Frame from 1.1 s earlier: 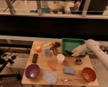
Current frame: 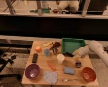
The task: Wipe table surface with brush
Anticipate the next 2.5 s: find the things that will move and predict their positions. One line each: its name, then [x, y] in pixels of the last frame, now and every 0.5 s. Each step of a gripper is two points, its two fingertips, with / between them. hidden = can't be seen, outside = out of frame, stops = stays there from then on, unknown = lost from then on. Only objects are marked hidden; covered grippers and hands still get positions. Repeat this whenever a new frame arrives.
black-handled brush: [75, 59] [78, 60] stops
robot's right gripper: [73, 56]/[73, 54] [75, 57]/[75, 55] [75, 57]/[74, 55] [75, 57]/[74, 55] [75, 60]/[74, 53] [76, 62]/[74, 51]

